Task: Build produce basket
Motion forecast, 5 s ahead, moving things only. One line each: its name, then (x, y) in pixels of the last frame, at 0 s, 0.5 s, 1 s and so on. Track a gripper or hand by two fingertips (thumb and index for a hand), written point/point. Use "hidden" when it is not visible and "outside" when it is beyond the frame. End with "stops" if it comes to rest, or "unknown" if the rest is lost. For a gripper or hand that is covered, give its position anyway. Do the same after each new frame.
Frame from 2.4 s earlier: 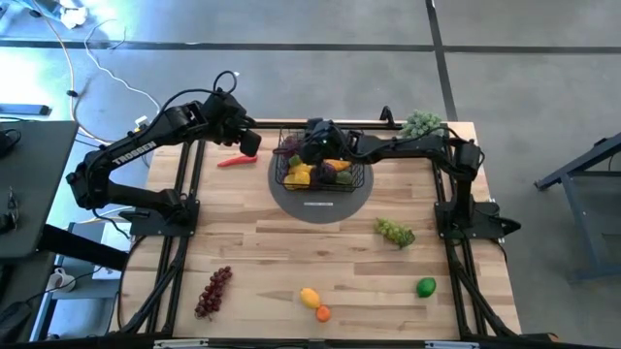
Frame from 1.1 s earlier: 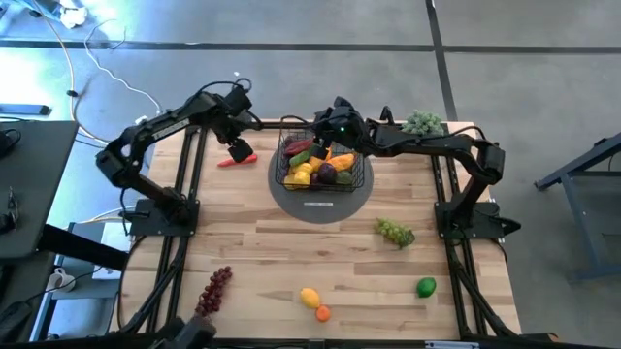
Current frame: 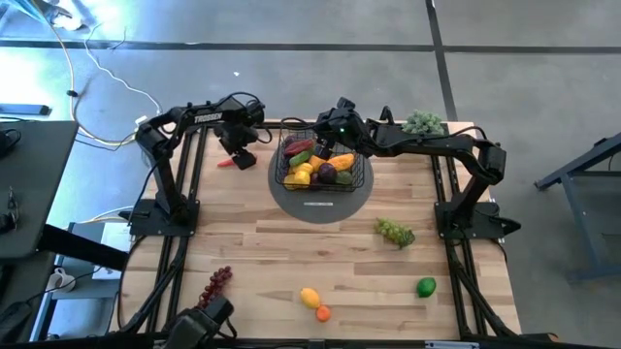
red chili pepper: (238, 161) (238, 161) (238, 161) (239, 159) (242, 153) (244, 146) (259, 133) (283, 137) (285, 144) (285, 149) (287, 152)
robot's left gripper: (230, 156)/(236, 164) (230, 158)/(234, 164) (232, 158)/(236, 163) (232, 160)/(235, 165) (232, 163)/(233, 164) (239, 153)/(240, 153) (257, 142)/(257, 142) (284, 143)/(284, 144) (286, 153)/(287, 153) (286, 158)/(287, 158) (285, 160)/(290, 161)
robot's right gripper: (315, 127)/(320, 116) (315, 127)/(320, 116) (315, 126)/(320, 116) (316, 125)/(321, 115) (316, 123)/(323, 114) (325, 121)/(332, 112) (329, 121)/(337, 112) (332, 123)/(340, 114) (345, 127)/(353, 119) (347, 129)/(356, 121) (351, 135)/(359, 127)

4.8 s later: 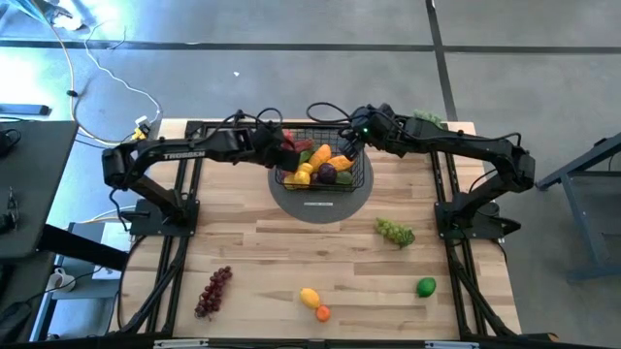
green grape bunch: (395, 233) (395, 233) (395, 233) (395, 233) (395, 233) (395, 233) (396, 234) (397, 235) (390, 235) (368, 222) (350, 188)
robot's left gripper: (286, 159)/(289, 160) (284, 158)/(291, 159) (292, 146)/(298, 149) (283, 128)/(289, 132) (279, 122)/(285, 126) (279, 122)/(285, 127) (279, 122)/(285, 127) (279, 122)/(285, 127) (279, 122)/(285, 127) (280, 124)/(285, 129) (277, 131)/(282, 135)
robot's right gripper: (349, 131)/(357, 123) (355, 139)/(364, 131) (359, 155)/(367, 148) (368, 186)/(375, 179) (380, 206)/(388, 197) (388, 220)/(396, 209) (388, 230)/(397, 219) (391, 239)/(400, 230) (392, 236)/(392, 236) (367, 224)/(368, 224) (353, 190)/(353, 190)

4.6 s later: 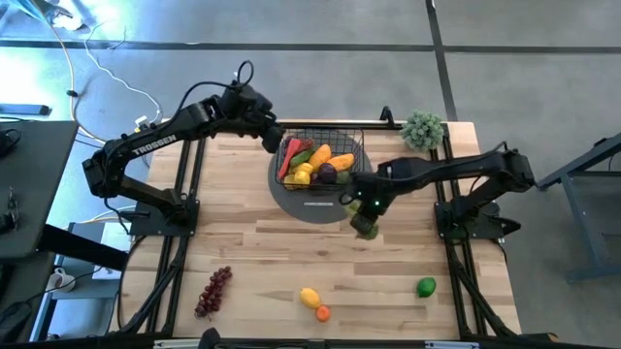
green grape bunch: (363, 219) (346, 180) (343, 151) (340, 149) stops
robot's left gripper: (280, 126)/(285, 131) (276, 132)/(281, 136) (279, 142)/(284, 145) (283, 154)/(289, 157) (285, 159)/(290, 162) (285, 159)/(290, 162) (280, 163)/(286, 166) (280, 163)/(286, 166) (280, 164)/(286, 168) (276, 171)/(281, 175) (262, 202)/(267, 207)
robot's right gripper: (362, 220)/(362, 220) (352, 182)/(352, 182) (349, 145)/(349, 145) (345, 145)/(344, 144) (342, 148)/(341, 146) (344, 149)/(341, 142) (350, 158)/(346, 149) (350, 153)/(348, 144) (345, 153)/(344, 142) stops

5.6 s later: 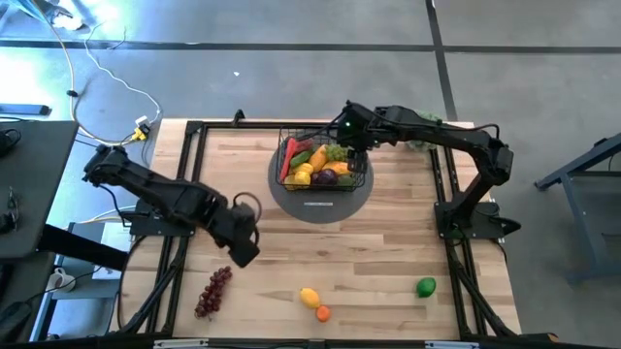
red grape bunch: (213, 293) (213, 293) (213, 293) (213, 293) (213, 293) (213, 293) (213, 293) hidden (239, 275) (255, 247) (274, 204)
robot's left gripper: (240, 246)/(246, 253) (205, 268)/(217, 277) (196, 285)/(209, 292) (200, 291)/(213, 296) (206, 294)/(219, 299) (207, 294)/(219, 299) (212, 292)/(218, 296) (223, 295)/(223, 295) (239, 284)/(239, 284) (257, 255)/(257, 255) (276, 212)/(276, 212)
robot's right gripper: (349, 153)/(351, 141) (353, 161)/(355, 150) (348, 174)/(351, 163) (346, 189)/(347, 177) (346, 189)/(348, 177) (346, 189)/(348, 178) (347, 190)/(349, 178) (348, 189)/(350, 177) (349, 183)/(351, 171) (351, 171)/(355, 160) (353, 151)/(358, 141)

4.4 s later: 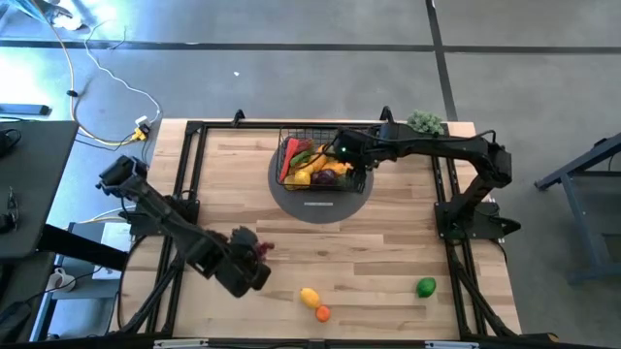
red grape bunch: (251, 255) (270, 213) (293, 166) (302, 159) (312, 152) (318, 149) stops
human hand: outside outside outside outside outside outside (272, 345)/(269, 337) (272, 341)/(266, 332) (261, 341)/(256, 332) outside outside
robot's left gripper: (254, 262)/(254, 262) (271, 221)/(271, 221) (298, 181)/(298, 181) (307, 150)/(307, 150) (310, 142)/(310, 142) (320, 148)/(320, 148) (316, 147)/(317, 149) (316, 144)/(317, 152) (309, 134)/(311, 144) (301, 133)/(303, 144) (297, 136)/(299, 147)
robot's right gripper: (350, 174)/(354, 163) (352, 154)/(358, 144) (355, 142)/(361, 133) (355, 141)/(362, 131) (352, 143)/(361, 137) (355, 149)/(365, 146) (353, 158)/(364, 156) (350, 167)/(361, 164) (351, 179)/(362, 175) (356, 203)/(366, 197) (370, 232)/(382, 227)

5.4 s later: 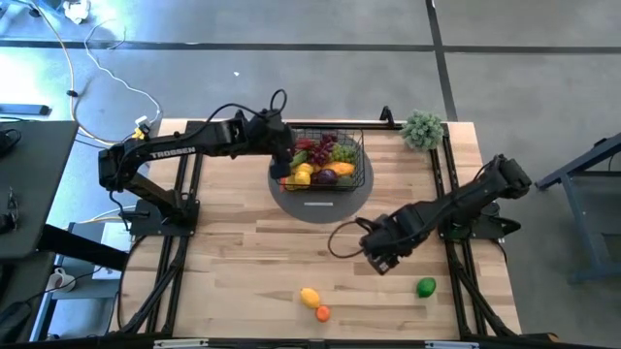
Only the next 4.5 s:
green lime: (426, 287) hidden hidden hidden hidden hidden hidden hidden (348, 215) (336, 182)
robot's left gripper: (294, 139)/(296, 150) (297, 151)/(299, 162) (278, 176)/(283, 185) (278, 189)/(283, 198) (278, 189)/(283, 199) (278, 189)/(283, 199) (277, 182)/(282, 192) (277, 170)/(280, 180) (277, 168)/(279, 178) (276, 162)/(277, 172)
robot's right gripper: (391, 258)/(400, 250) (419, 275)/(421, 258) (438, 292)/(430, 275) (435, 293)/(427, 276) (431, 294)/(423, 278) (427, 295)/(423, 285) (403, 281)/(401, 272) (373, 257)/(375, 248) (348, 222)/(351, 215) (332, 180)/(336, 173)

